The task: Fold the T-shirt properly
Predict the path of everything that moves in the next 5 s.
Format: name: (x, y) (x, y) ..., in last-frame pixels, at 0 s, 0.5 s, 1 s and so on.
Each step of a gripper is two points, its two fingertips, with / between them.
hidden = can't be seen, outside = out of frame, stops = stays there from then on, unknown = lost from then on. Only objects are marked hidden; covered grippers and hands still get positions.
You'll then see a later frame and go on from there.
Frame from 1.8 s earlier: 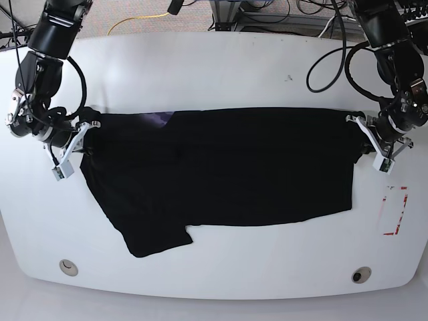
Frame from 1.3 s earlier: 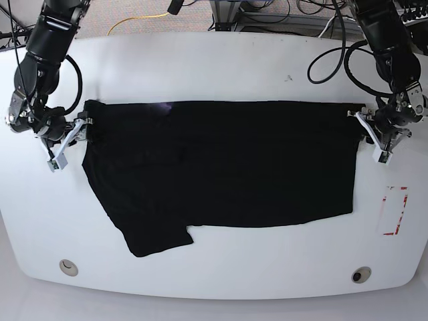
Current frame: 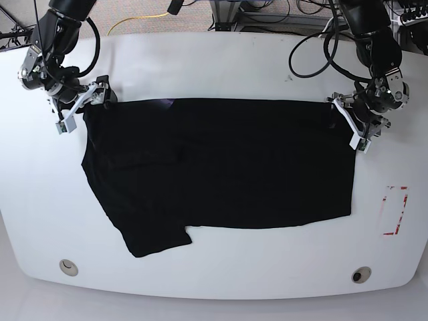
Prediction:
black T-shirt: (217, 169) (216, 171) (218, 170) (219, 170) (221, 169) (221, 162) (224, 128) (227, 120) stops
robot's left gripper: (350, 138)/(330, 131) (354, 139)/(335, 133) (355, 139)/(336, 133) (357, 139)/(338, 132) (358, 138)/(338, 131) (351, 125)/(348, 124) (358, 87)/(352, 84) (372, 88)/(353, 77) (380, 113)/(360, 100) (402, 152)/(379, 143) (406, 172)/(385, 168)
robot's right gripper: (113, 109)/(86, 112) (86, 112)/(61, 114) (69, 118)/(44, 122) (92, 122)/(66, 125) (103, 122)/(80, 122) (91, 106)/(87, 106) (91, 74)/(89, 75) (97, 67)/(81, 72) (84, 88)/(53, 95) (99, 133)/(69, 140) (115, 172)/(88, 176)

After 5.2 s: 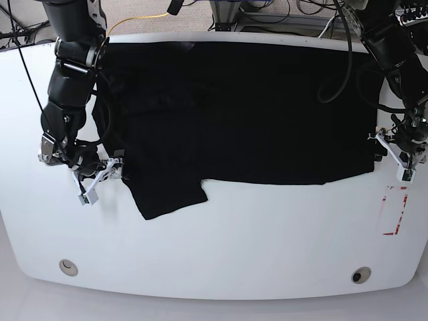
black T-shirt: (229, 120) (230, 119) (231, 118) (232, 120) (232, 122) (234, 118) (236, 104) (237, 91) (240, 84) (245, 80) (245, 80)
robot's left gripper: (400, 170)/(379, 166) (391, 163)/(371, 162) (389, 173)/(369, 177) (370, 181)/(351, 182) (360, 182)/(359, 182) (370, 178)/(369, 178) (378, 156)/(377, 156) (376, 138)/(375, 137) (384, 115)/(384, 115) (402, 106)/(385, 100) (406, 126)/(385, 119)
robot's right gripper: (131, 179)/(106, 180) (147, 184)/(132, 184) (152, 183)/(144, 183) (149, 181)/(147, 181) (145, 186)/(144, 186) (123, 184)/(123, 184) (118, 139)/(118, 140) (126, 113)/(125, 114) (118, 101)/(118, 101) (120, 89)/(98, 100) (147, 109)/(125, 121)

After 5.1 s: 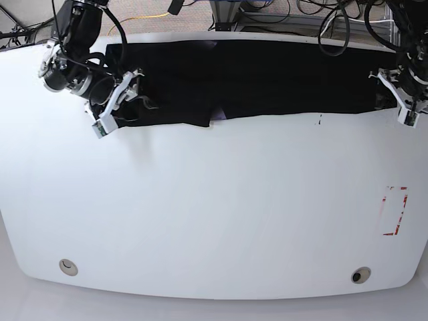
black T-shirt: (245, 80) (233, 92) (221, 104) (217, 108) (219, 108) (219, 108) (204, 110) (192, 110) (187, 110) stops
robot's left gripper: (399, 122)/(378, 115) (386, 105)/(367, 100) (370, 127)/(350, 119) (381, 130)/(357, 125) (371, 121)/(349, 118) (348, 118)/(345, 117) (314, 116)/(311, 114) (257, 138)/(254, 136) (246, 138)/(243, 136) (235, 137)/(216, 124) (249, 155)/(229, 145)
robot's right gripper: (156, 108)/(136, 118) (153, 104)/(143, 107) (119, 127)/(110, 129) (117, 129)/(107, 131) (121, 130)/(111, 132) (123, 130)/(113, 132) (127, 128)/(117, 130) stops

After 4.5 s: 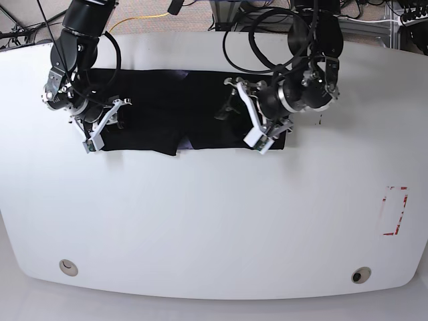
black T-shirt: (186, 110) (186, 110) (186, 110) (186, 110) (185, 110) (178, 111) (172, 113) (167, 114) stops
robot's left gripper: (235, 137)/(216, 124) (249, 155)/(229, 145) (293, 133)/(273, 127) (294, 124)/(275, 118) (275, 116)/(256, 108) (273, 116)/(254, 107) (275, 115)/(256, 105) (254, 131)/(236, 119) (249, 123)/(246, 122) stops
robot's right gripper: (126, 127)/(116, 129) (125, 127)/(115, 129) (125, 141)/(107, 148) (199, 133)/(182, 144) (244, 115)/(230, 130) (212, 117)/(199, 131) (180, 127)/(167, 143) (110, 147)/(95, 155) (69, 133)/(52, 129) (89, 126)/(76, 120) (104, 123)/(101, 122)

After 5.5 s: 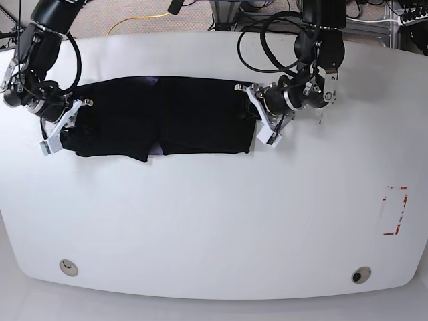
black T-shirt: (160, 117) (173, 124) (179, 119) (185, 115) (190, 112) (192, 111) (196, 117) (200, 127) stops
robot's left gripper: (240, 122)/(237, 121) (219, 116)/(216, 115) (218, 115)/(215, 114) (223, 118)/(213, 113) (261, 123)/(251, 114) (345, 126)/(333, 121) (348, 108)/(337, 103) (332, 105)/(321, 99) (332, 104)/(321, 98) (328, 101)/(317, 96) (328, 101)/(317, 95)
robot's right gripper: (95, 133)/(93, 134) (150, 139)/(148, 140) (188, 123)/(174, 133) (181, 113)/(151, 132) (174, 101)/(150, 119) (218, 125)/(195, 147) (233, 146)/(222, 155) (235, 148)/(224, 160) (238, 142)/(224, 155) (239, 153)/(234, 158) (235, 161)/(235, 161)

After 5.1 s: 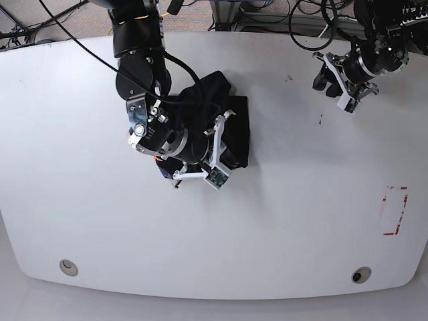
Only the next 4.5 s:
black T-shirt: (201, 128) (210, 137) (218, 146) (222, 152) (221, 153) (222, 156) (225, 160) (238, 156) (259, 156) (263, 156)
robot's left gripper: (328, 101)/(317, 95) (320, 99)/(310, 93) (313, 91)/(303, 85) (286, 96)/(276, 87) (251, 130)/(241, 121) (240, 146)/(231, 139) (257, 159)/(248, 153) (279, 173)/(269, 166) (288, 191)/(278, 183) (265, 162)/(255, 153)
robot's right gripper: (235, 166)/(235, 167) (238, 188)/(238, 188) (247, 205)/(246, 205) (250, 205)/(229, 220) (181, 182)/(171, 188) (182, 183)/(173, 187) (185, 180)/(177, 184) (198, 150)/(190, 156) (225, 134)/(217, 143) (245, 144)/(237, 152)

